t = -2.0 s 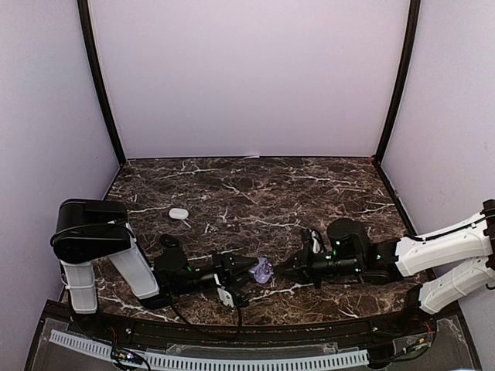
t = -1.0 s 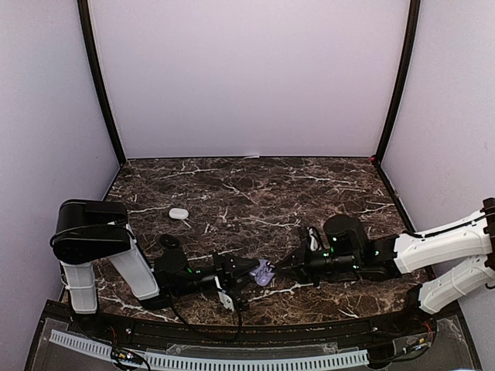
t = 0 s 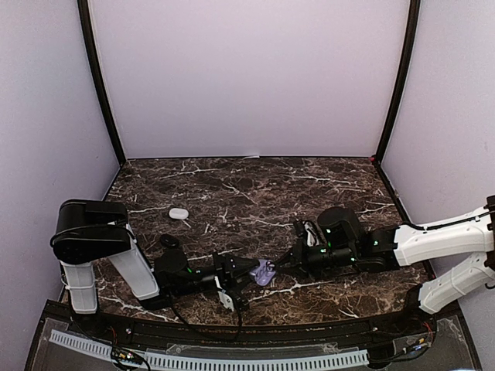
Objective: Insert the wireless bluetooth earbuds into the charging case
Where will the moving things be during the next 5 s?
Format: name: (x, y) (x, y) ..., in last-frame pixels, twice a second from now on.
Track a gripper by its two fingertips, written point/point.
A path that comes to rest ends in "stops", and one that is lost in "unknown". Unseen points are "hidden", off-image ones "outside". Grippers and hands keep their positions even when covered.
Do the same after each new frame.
purple charging case: (262, 272) (262, 275) (253, 280) (247, 279) (243, 280) (240, 281) stops
first purple earbud: (270, 266) (275, 274) (276, 275) (276, 275) (276, 275) (276, 275) (276, 275) (276, 275) (276, 275) (274, 273) (271, 272)
robot's left gripper: (259, 264)/(260, 272) (259, 266)/(260, 274) (250, 272)/(250, 281) (243, 270)/(244, 280) (239, 268)/(240, 278) (235, 272)/(236, 281) stops
robot's right gripper: (273, 266)/(274, 266) (274, 263)/(274, 263) (282, 257)/(286, 258) (279, 268)/(288, 266) (286, 278)/(291, 279) (277, 280)/(281, 280) (277, 273)/(281, 274) (279, 270)/(284, 270) (282, 270)/(287, 271) (276, 270)/(281, 270) (273, 272)/(276, 272)

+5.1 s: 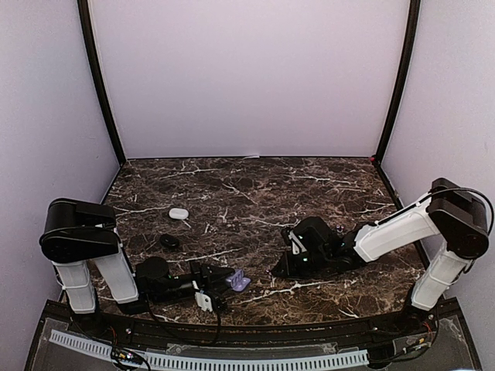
first purple earbud: (271, 272) (266, 271) (262, 271) (258, 271) (258, 271) (259, 260) (253, 266) (248, 266) (245, 267) stops
robot's right gripper: (273, 272)/(276, 272) (268, 273)/(272, 273) (263, 270)/(268, 271) (259, 270)/(262, 270) (260, 268)/(260, 268) (262, 255)/(263, 255) (257, 267)/(257, 267) (253, 264)/(253, 264) (250, 266)/(250, 266) (245, 268)/(246, 268) (244, 267)/(245, 268)

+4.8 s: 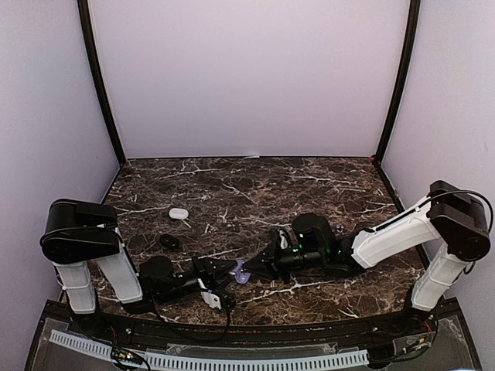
purple charging case: (240, 272) (240, 272) (240, 272) (242, 272) (244, 276) (244, 282) stops
first purple earbud: (242, 269) (242, 269) (242, 269) (245, 269) (247, 272) (248, 278) stops
robot's left gripper: (236, 263)/(237, 272) (237, 263)/(238, 272) (237, 264)/(238, 272) (239, 264)/(240, 273) (240, 265)/(242, 275) (242, 274)/(243, 285) stops
robot's right gripper: (244, 267)/(245, 269) (245, 267)/(245, 267) (245, 267)/(246, 267) (245, 257)/(251, 266) (257, 250)/(266, 255) (263, 284)/(273, 269) (249, 286)/(256, 272) (248, 282)/(254, 273) (249, 279)/(253, 272) (247, 281)/(256, 269) (272, 266)/(281, 257)

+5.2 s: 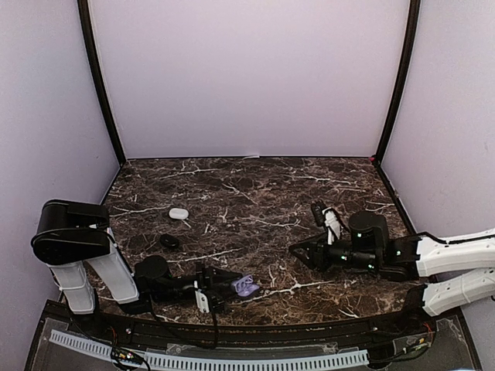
first purple earbud: (247, 281) (247, 274) (244, 287) (245, 289) stops
second purple earbud: hidden (340, 229) (340, 229) (340, 229) (340, 229) (339, 228) (336, 227) (324, 224) (321, 225) (319, 227) (314, 225)
robot's right gripper: (290, 248)/(299, 243) (338, 229)/(347, 229) (350, 232)/(359, 235) (355, 231)/(365, 234) (354, 233)/(362, 236) (348, 231)/(354, 233) (336, 224)/(337, 224) (323, 220)/(327, 221) (324, 223)/(328, 224) (319, 224)/(322, 225) (316, 224)/(317, 224)

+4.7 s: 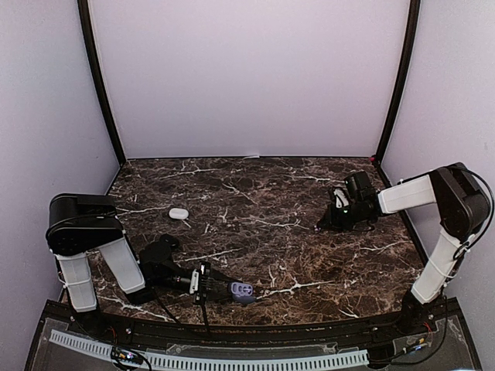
purple charging case: (242, 293) (242, 294) (238, 301) (247, 287) (256, 273) (271, 252) (283, 227) stops
first purple earbud: (247, 290) (247, 291) (242, 297) (251, 281) (260, 266) (273, 244) (283, 221) stops
second purple earbud: (318, 228) (311, 222) (283, 246) (282, 239) (282, 231) (284, 229) (285, 231) (287, 227) (286, 227) (284, 229) (281, 230)
robot's left gripper: (242, 284)/(240, 296) (242, 285)/(240, 297) (237, 290)/(235, 301) (241, 285)/(240, 297) (250, 268)/(251, 280) (270, 232)/(273, 242) (276, 220)/(279, 229) stops
robot's right gripper: (318, 225)/(319, 225) (311, 219)/(312, 219) (286, 244)/(286, 243) (277, 255)/(277, 255) (272, 227)/(272, 227) (294, 224)/(294, 224) (289, 230)/(289, 231) (292, 226)/(292, 226) (289, 225)/(290, 225) (286, 225)/(287, 227) (291, 217)/(295, 223)

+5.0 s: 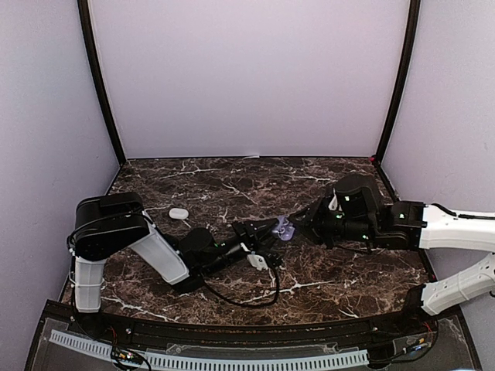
purple charging case: (283, 228) (282, 231) (282, 233) (279, 230) (266, 223) (233, 190) (220, 194) (218, 215) (214, 224) (207, 227) (203, 227)
robot's left gripper: (277, 221)/(280, 230) (274, 224)/(277, 234) (274, 224)/(277, 234) (272, 219)/(276, 228) (259, 222)/(265, 232) (218, 175)/(226, 180) (224, 207)/(229, 207) (214, 222)/(219, 220) (205, 226)/(222, 220) (190, 203)/(209, 199) (151, 195)/(173, 197)
robot's right gripper: (290, 217)/(294, 223) (314, 225)/(317, 227) (299, 262)/(299, 262) (279, 234)/(279, 234) (307, 205)/(307, 205) (327, 199)/(328, 199) (315, 195)/(315, 195) (316, 210)/(316, 210) (313, 210)/(314, 210) (317, 210)/(321, 209) (327, 199)/(356, 192)

